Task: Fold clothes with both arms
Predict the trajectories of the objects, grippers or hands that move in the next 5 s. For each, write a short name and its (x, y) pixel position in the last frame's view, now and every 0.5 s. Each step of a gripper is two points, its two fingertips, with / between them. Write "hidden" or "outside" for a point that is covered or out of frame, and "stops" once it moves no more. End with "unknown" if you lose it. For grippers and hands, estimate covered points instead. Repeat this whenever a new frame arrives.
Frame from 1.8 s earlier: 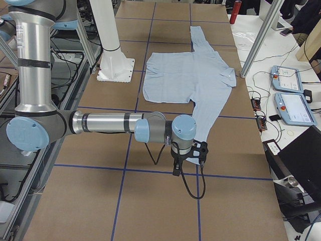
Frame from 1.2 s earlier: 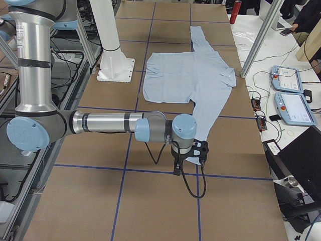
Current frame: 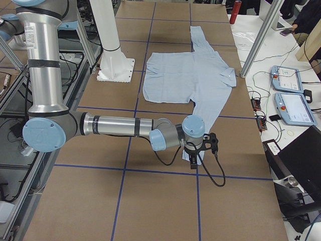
light blue long-sleeved shirt: (192, 84) (192, 84) (192, 84) (192, 84) (192, 84) (192, 84) (192, 84) (191, 82) (191, 80) (190, 78) (190, 76)
robot's right gripper: (191, 148)/(193, 165) (189, 149)/(192, 165) (188, 150)/(191, 164) (187, 151)/(190, 164) (187, 153)/(189, 161) (186, 153)/(188, 161) (187, 154)/(187, 157) (191, 149)/(191, 149) (202, 112)/(202, 113) (203, 75)/(203, 75) (203, 54)/(203, 54)

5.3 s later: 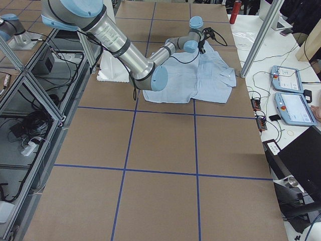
robot's left gripper: outside/(186, 3) outside/(187, 2) outside/(187, 3) outside/(188, 3) (190, 8)/(189, 12) (190, 16)/(191, 20) (193, 22)/(194, 26) (192, 24)/(193, 27) (191, 25)/(192, 28) stops
robot's right gripper: (201, 53)/(201, 54) (196, 59)/(196, 59) (194, 52)/(196, 55) (191, 49)/(195, 55) (191, 51)/(194, 57) (192, 63)/(194, 71) (191, 68)/(193, 77) stops

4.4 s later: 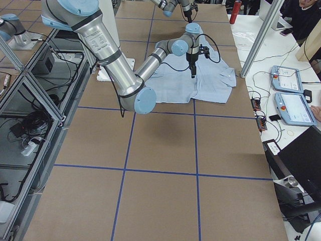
robot's left gripper: (191, 26)/(191, 28) (191, 26)/(191, 28) (191, 26)/(191, 28) (191, 26)/(191, 28) (191, 27)/(191, 28) (192, 27)/(192, 27) (200, 24)/(200, 25) (208, 30)/(209, 30) (209, 45)/(210, 45) (207, 55)/(207, 55) (206, 60)/(206, 60)
robot's right gripper: (190, 69)/(193, 78) (190, 70)/(193, 78) (190, 70)/(193, 78) (190, 70)/(193, 79) (190, 71)/(193, 79) (190, 72)/(192, 80) (193, 79)/(195, 87) (194, 92)/(198, 102) (194, 99)/(199, 109) stops

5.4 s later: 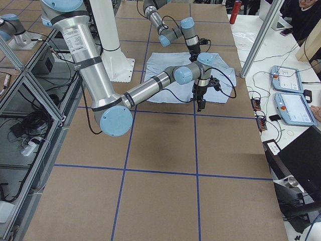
robot's left gripper: (199, 70)/(200, 70) (194, 68)/(200, 69) (190, 58)/(196, 60) (180, 45)/(183, 47) (174, 42)/(176, 44) (173, 42)/(175, 44) stops
robot's right gripper: (194, 101)/(199, 111) (195, 99)/(199, 109) (193, 93)/(197, 103) (177, 84)/(178, 94) (161, 87)/(161, 97) (154, 92)/(154, 102) (151, 95)/(151, 104) (150, 97)/(149, 105) (149, 99)/(149, 104) stops

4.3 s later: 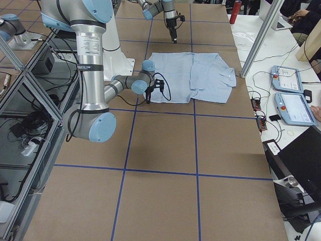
robot's left gripper: (173, 42)/(175, 44) (173, 43)/(175, 45) (172, 43)/(174, 46) (172, 44)/(174, 46) (165, 47)/(167, 51) (156, 51)/(157, 56) (154, 53)/(154, 57) stops
robot's right gripper: (148, 99)/(148, 103) (148, 101)/(148, 103) (149, 101)/(149, 103) (149, 102)/(149, 102) (150, 98)/(150, 98) (151, 95)/(151, 96) stops

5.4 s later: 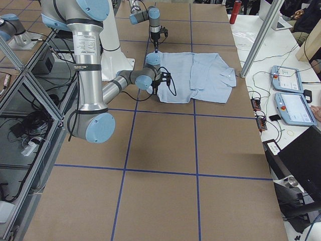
light blue long-sleeved shirt: (191, 77) (192, 77) (193, 77) (195, 77) (197, 77) (199, 76) (202, 76) (205, 76) (208, 76) stops
robot's left gripper: (156, 53)/(156, 53) (157, 50)/(157, 50) (159, 49)/(159, 49) (161, 48)/(161, 48) (163, 47)/(163, 47) (170, 43)/(170, 43) (179, 42)/(179, 42) (192, 39)/(192, 39) (203, 40)/(203, 41) (206, 43)/(206, 43) (208, 45)/(208, 45)
robot's right gripper: (156, 94)/(156, 94) (159, 92)/(159, 92) (161, 93)/(161, 93) (163, 93)/(163, 93) (166, 92)/(166, 92) (174, 88)/(174, 88) (188, 86)/(188, 86) (200, 83)/(200, 84) (210, 84)/(210, 84) (217, 82)/(217, 82) (222, 85)/(222, 85)

